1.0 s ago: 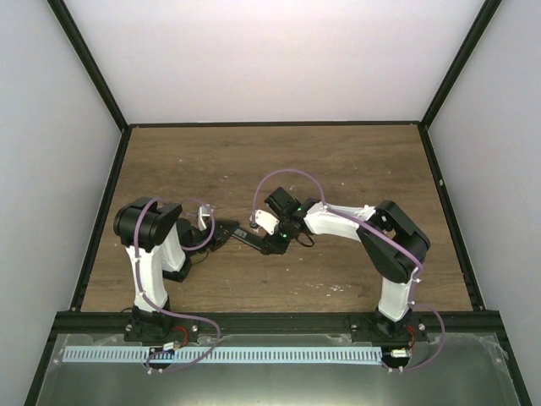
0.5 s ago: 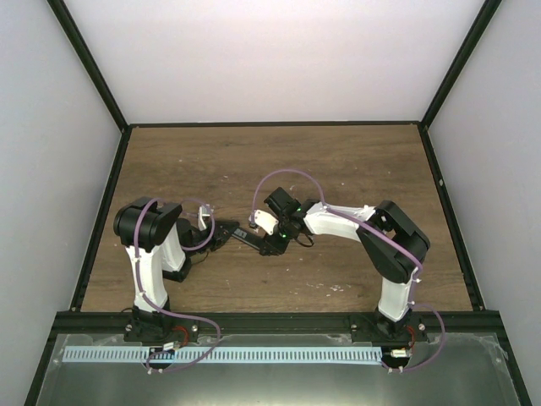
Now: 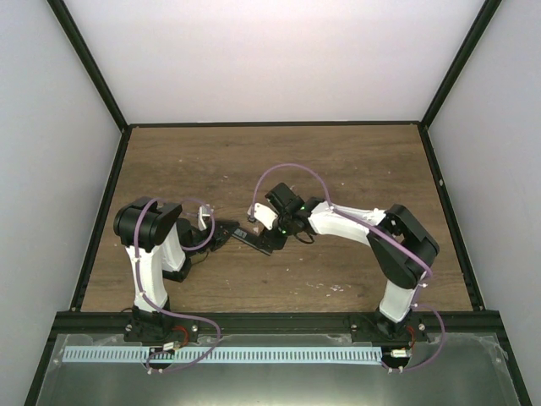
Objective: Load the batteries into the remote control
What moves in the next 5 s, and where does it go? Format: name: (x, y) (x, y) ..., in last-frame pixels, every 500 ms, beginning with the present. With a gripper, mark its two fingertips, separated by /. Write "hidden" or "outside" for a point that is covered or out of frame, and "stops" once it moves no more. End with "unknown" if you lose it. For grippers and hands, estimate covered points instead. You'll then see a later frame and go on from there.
black remote control: (251, 240) (251, 240) (251, 240) (251, 240) (251, 240) (254, 241) (263, 229) (273, 222) (271, 231) stops
robot's left gripper: (237, 225)/(238, 224) (237, 225)/(238, 224) (237, 225)/(238, 224) (237, 225)/(238, 224) (237, 225)/(238, 224) (239, 224)/(240, 223) (250, 211)/(251, 211) (262, 199)/(263, 198) (263, 207)/(263, 207) stops
robot's right gripper: (258, 245)/(263, 234) (260, 246)/(264, 239) (260, 244)/(263, 239) (259, 243)/(261, 239) (255, 240)/(257, 237) (252, 231)/(258, 221) (274, 204)/(285, 192) (279, 212)/(288, 200) (276, 222)/(281, 213) (272, 231)/(274, 224) (268, 236)/(269, 233)

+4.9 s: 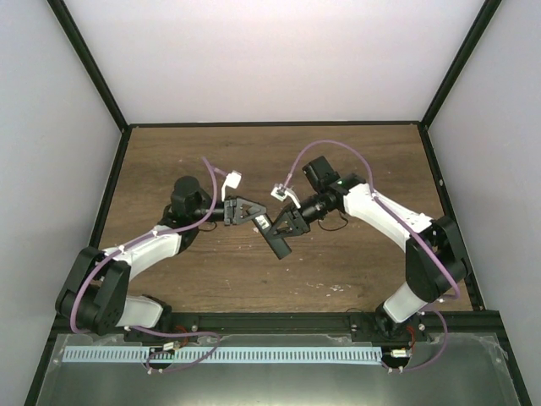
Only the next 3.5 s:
black remote control: (271, 234) (271, 236) (271, 229) (293, 226) (316, 224) (331, 222) stops
robot's left gripper: (266, 209)/(266, 210) (266, 210)/(266, 211) (244, 200)/(248, 201) (203, 205)/(212, 202) (198, 209)/(208, 205) (198, 210)/(208, 206) (186, 198)/(203, 192) (170, 188)/(191, 179)
robot's right gripper: (269, 236)/(269, 233) (267, 236)/(267, 235) (270, 232)/(270, 231) (312, 221)/(314, 220) (328, 222)/(330, 220) (323, 226)/(336, 217) (307, 213)/(334, 199) (337, 190)/(368, 189)

